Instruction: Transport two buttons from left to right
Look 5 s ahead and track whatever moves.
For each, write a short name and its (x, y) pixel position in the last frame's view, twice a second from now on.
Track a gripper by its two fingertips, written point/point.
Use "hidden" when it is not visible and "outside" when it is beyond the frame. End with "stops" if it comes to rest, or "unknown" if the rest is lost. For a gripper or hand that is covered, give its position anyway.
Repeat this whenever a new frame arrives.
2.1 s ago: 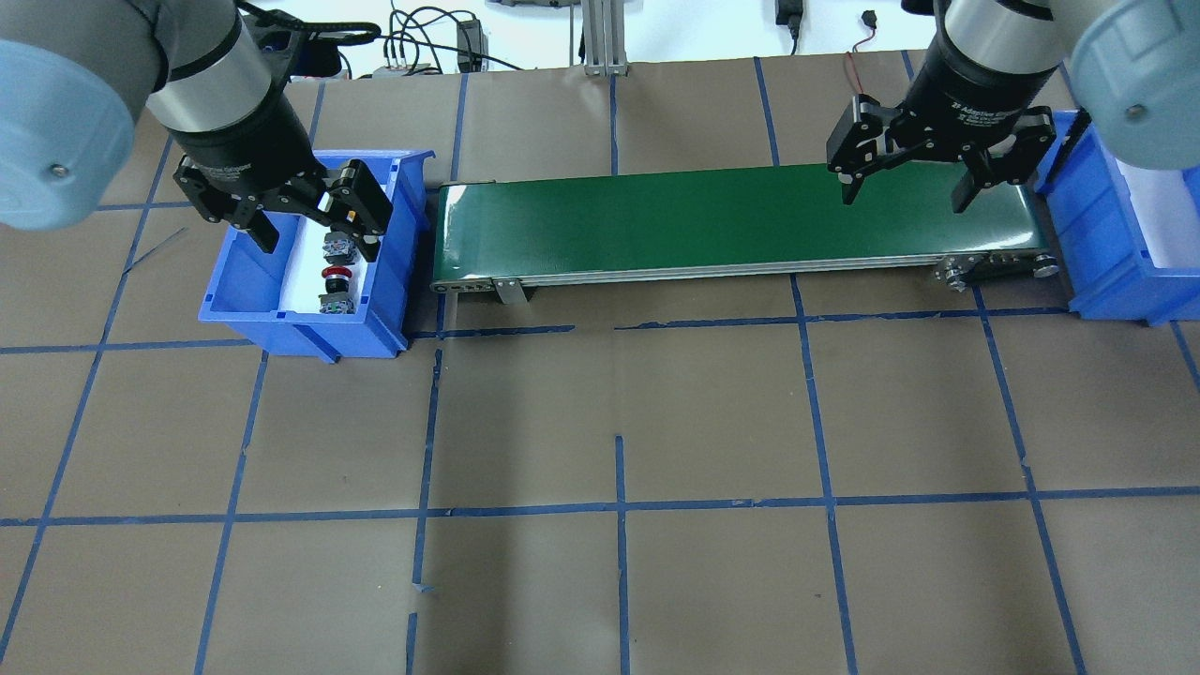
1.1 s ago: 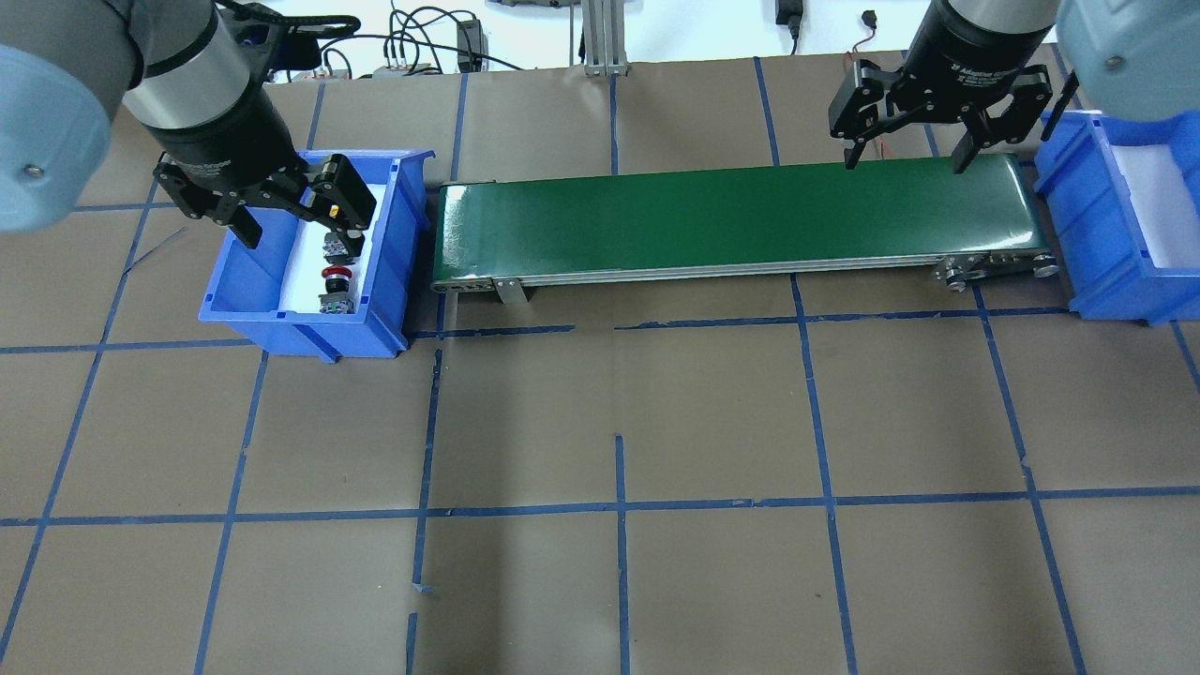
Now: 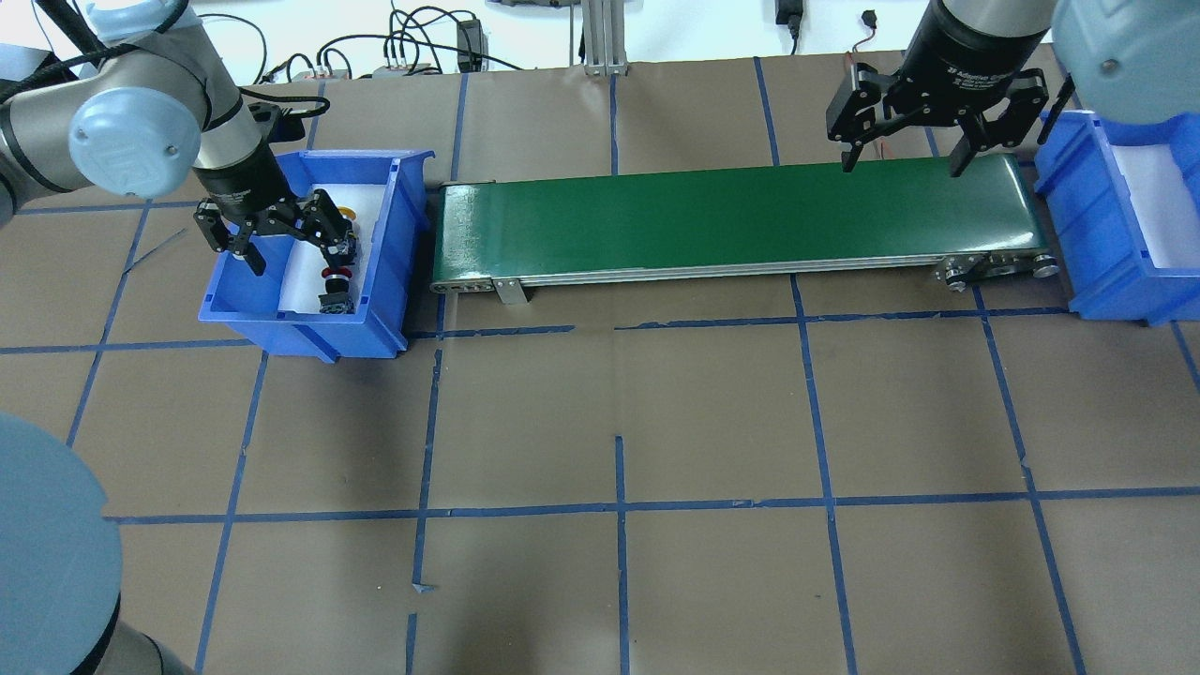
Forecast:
red-capped push button: (336, 289) (336, 289) (335, 288) (328, 259) (348, 192) (441, 196) (481, 205) (507, 216) (533, 227) (543, 226) (553, 225)
robot's left gripper: (265, 271)/(334, 266) (298, 299)/(360, 293) (315, 307)/(361, 303) (309, 266)/(339, 264) (341, 192)/(373, 193) (432, 196)/(464, 196) (502, 227)/(531, 227) (502, 232)/(538, 232) (465, 196)/(532, 195) (338, 154)/(408, 152) (277, 176)/(342, 175)

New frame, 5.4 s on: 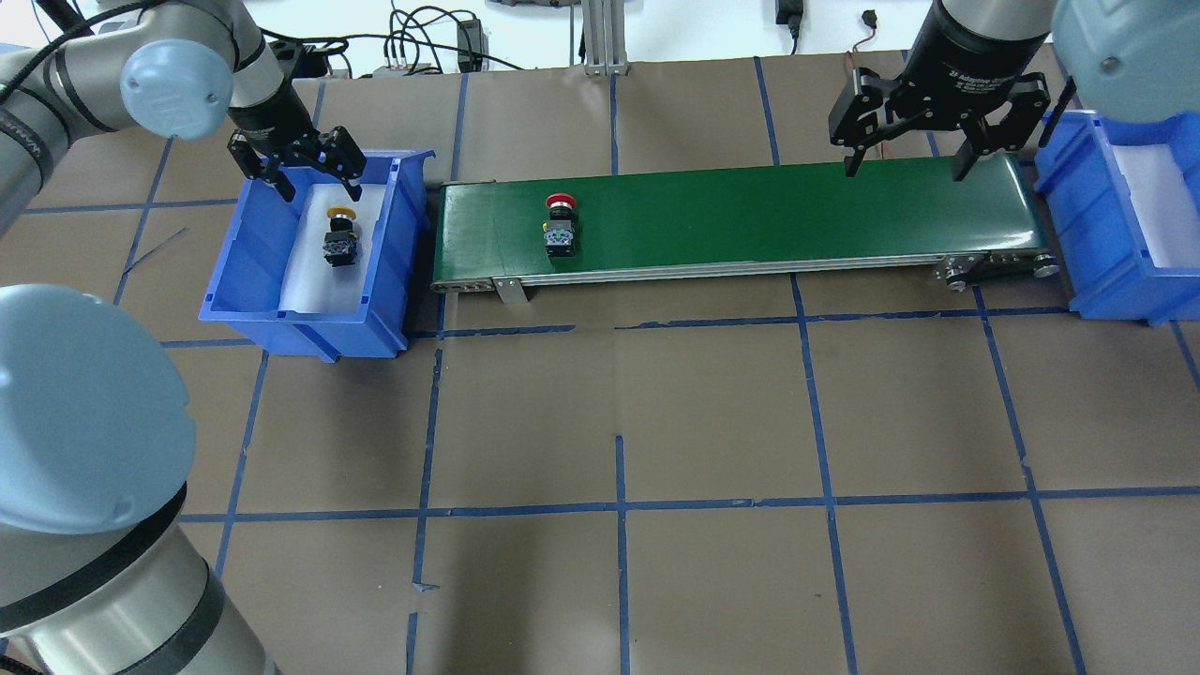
red-capped push button: (561, 225) (571, 224) (581, 223) (591, 223) (601, 223) (611, 221) (620, 221) (629, 221) (640, 221) (649, 220) (659, 219)
yellow-capped push button: (339, 236) (339, 236) (339, 236) (321, 206) (337, 171) (446, 185) (486, 216) (496, 219) (507, 219) (518, 219) (528, 218)
robot's left gripper: (294, 198)/(355, 196) (303, 223)/(362, 223) (315, 235)/(367, 236) (321, 217)/(347, 217) (330, 172)/(360, 172) (455, 193)/(484, 195) (480, 219)/(507, 221) (461, 213)/(521, 217) (415, 160)/(494, 164) (373, 214)/(461, 218) (346, 226)/(436, 229)
robot's right gripper: (852, 170)/(950, 174) (852, 165)/(950, 170) (858, 168)/(955, 173) (871, 165)/(969, 173) (866, 162)/(960, 170) (852, 158)/(939, 164) (852, 149)/(933, 154) (844, 158)/(922, 164) (829, 162)/(903, 169) (801, 174)/(871, 180) (790, 180)/(857, 183)

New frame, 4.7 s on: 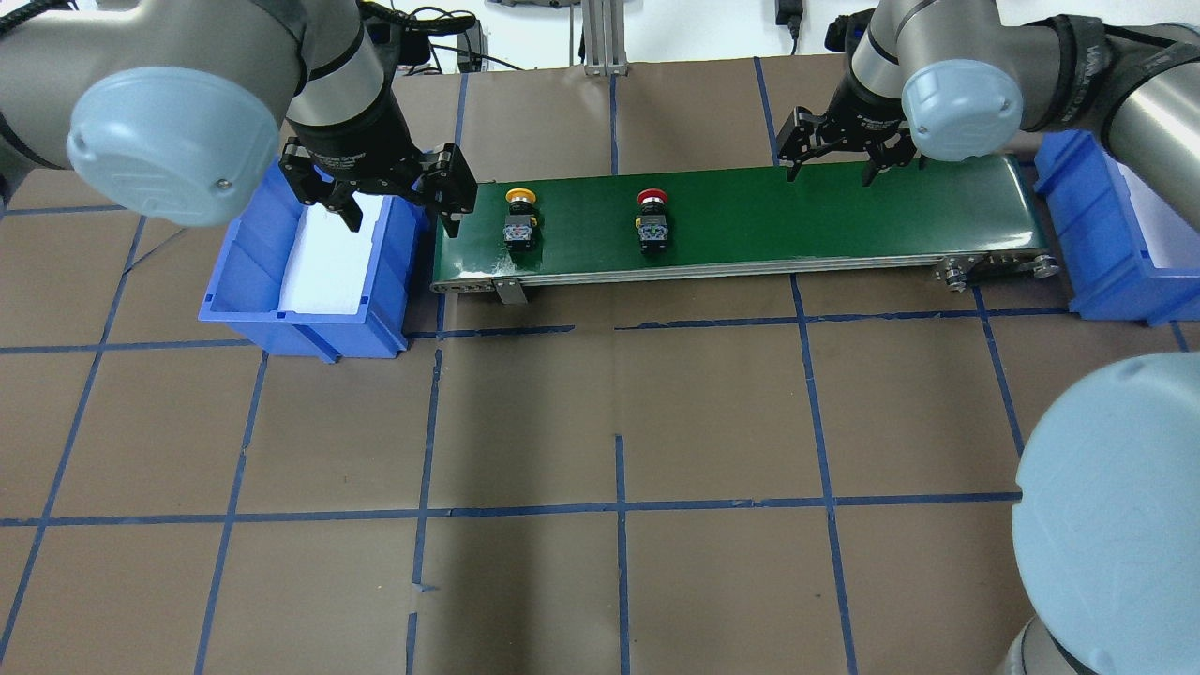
red-capped push button: (652, 219) (663, 219) (672, 217) (682, 217) (691, 217) (700, 217) (710, 217) (719, 216) (729, 216) (738, 216) (747, 216)
yellow-capped push button: (521, 219) (531, 218) (541, 217) (549, 217) (558, 217) (567, 216) (577, 216) (586, 216) (595, 215) (604, 215) (613, 214)
robot's left gripper: (362, 224)/(451, 228) (339, 226)/(430, 228) (330, 236)/(422, 238) (311, 233)/(402, 232) (304, 232)/(395, 230) (306, 234)/(397, 231) (306, 240)/(397, 238) (305, 245)/(396, 243) stops
robot's right gripper: (794, 176)/(863, 181) (787, 180)/(854, 183) (774, 184)/(840, 188) (763, 189)/(829, 193) (757, 196)/(822, 200) (755, 200)/(821, 204) (755, 200)/(821, 203) (752, 204)/(818, 208) (746, 205)/(811, 211) stops

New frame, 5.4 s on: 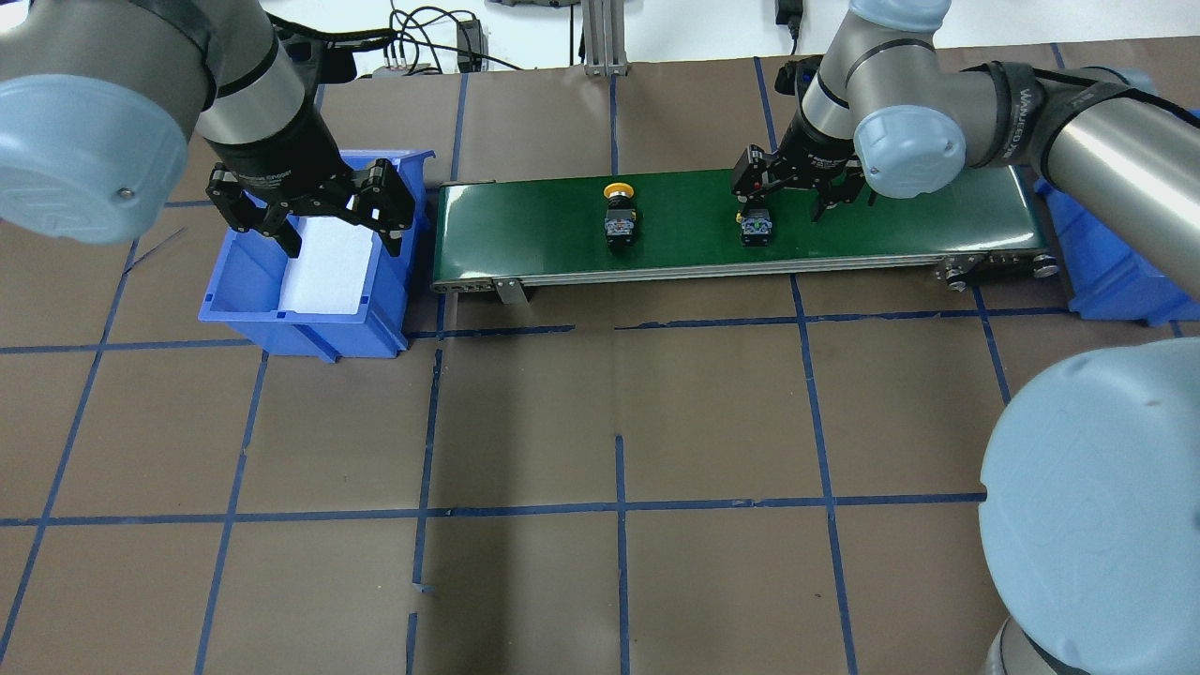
red-capped push button: (754, 216) (764, 214) (774, 214) (788, 211) (837, 184) (932, 133) (1102, 108) (1170, 140) (1166, 156) (1155, 171) (1153, 180)
yellow-capped push button: (619, 214) (629, 214) (639, 212) (647, 212) (657, 212) (667, 212) (677, 210) (685, 210) (694, 210) (703, 209) (714, 208)
robot's right gripper: (746, 211)/(811, 217) (746, 218)/(810, 223) (749, 223)/(809, 228) (766, 242)/(801, 244) (790, 216)/(821, 217) (904, 156)/(937, 155) (1098, 140)/(1133, 133) (1183, 170)/outside (1164, 187)/(1195, 180) (1154, 197)/(1184, 191) (1151, 187)/outside

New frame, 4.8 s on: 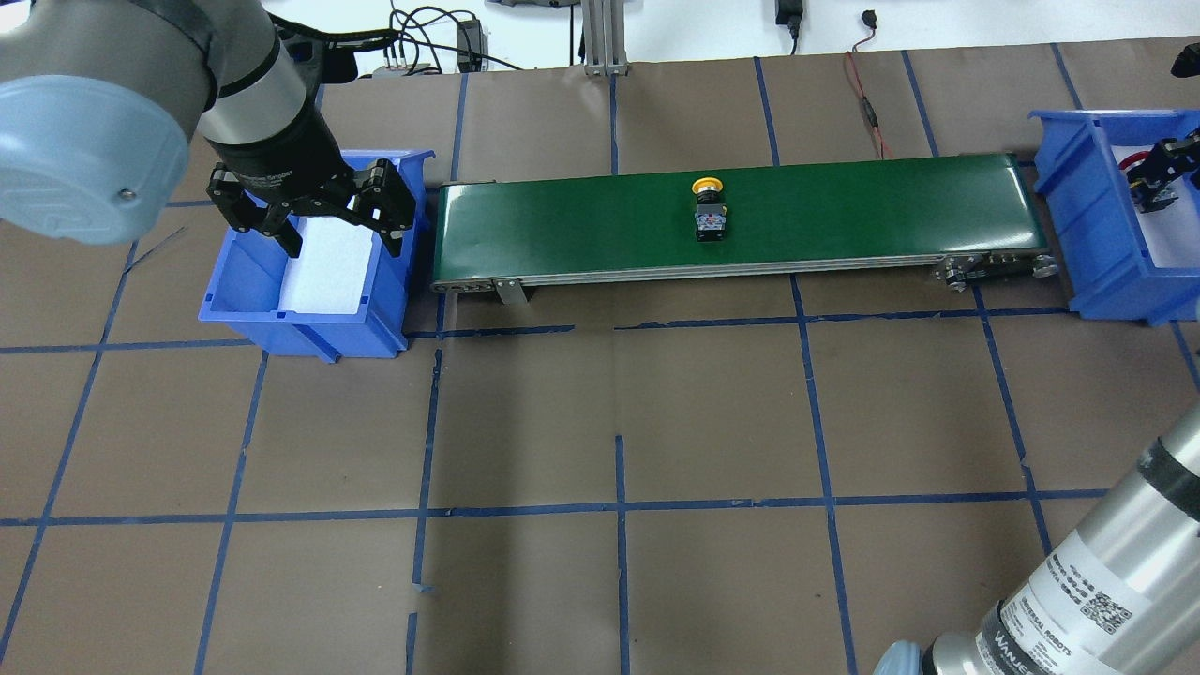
yellow-capped push button: (709, 208) (721, 208) (730, 208) (739, 207) (749, 206) (759, 206) (770, 206) (782, 206) (794, 206) (849, 188) (948, 151)
robot's right gripper: (1154, 192)/(1198, 183) (1142, 168)/outside (1073, 120)/(1146, 102) (938, 124)/(1005, 105) (847, 175)/(912, 160) (796, 193)/(860, 181) (761, 206)/(824, 197) (762, 208)/(823, 202) (773, 212)/(823, 208) (796, 209)/(823, 207) (835, 171)/(864, 167)

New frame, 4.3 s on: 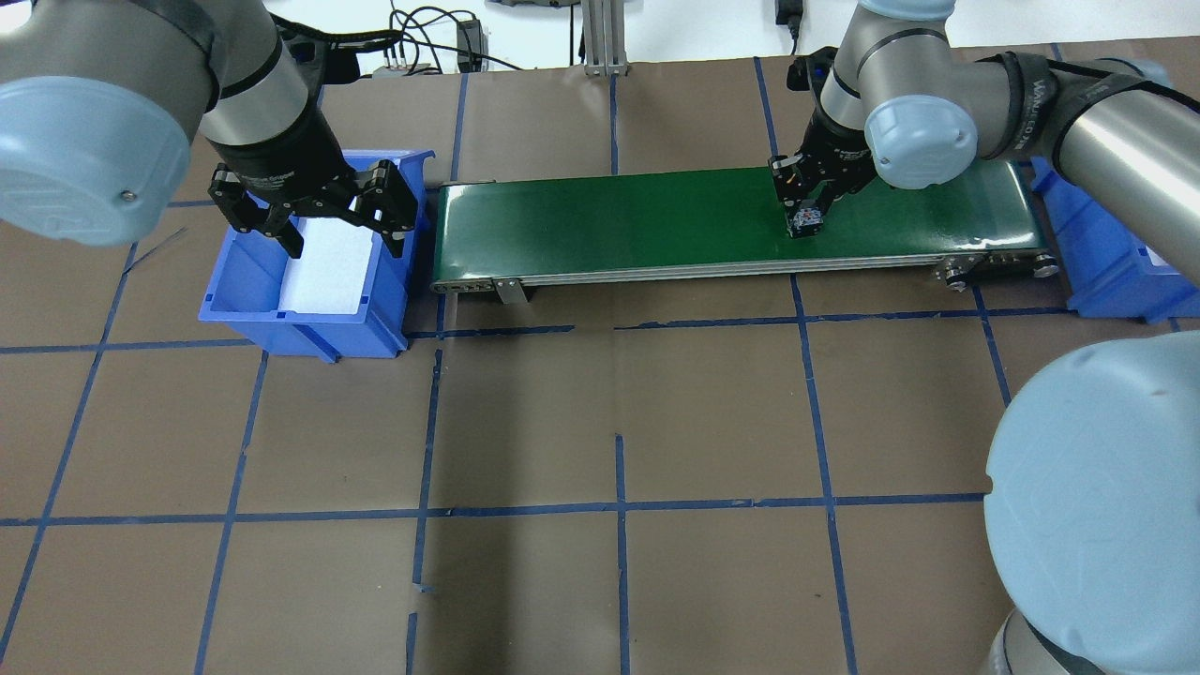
yellow-capped push button: (801, 206) (900, 169) (999, 131) (1081, 111) (1113, 144) (1146, 177) (1146, 203) (1140, 217) hidden hidden hidden
robot's right gripper: (792, 213)/(820, 210) (802, 195)/(829, 192) (918, 142)/(949, 137) (1124, 111)/(1156, 100) (1189, 151)/outside (1164, 186)/(1191, 178) (1151, 198)/(1177, 190) (1155, 182)/outside (1147, 121)/outside (984, 104)/(1069, 87) (841, 131)/(930, 118)

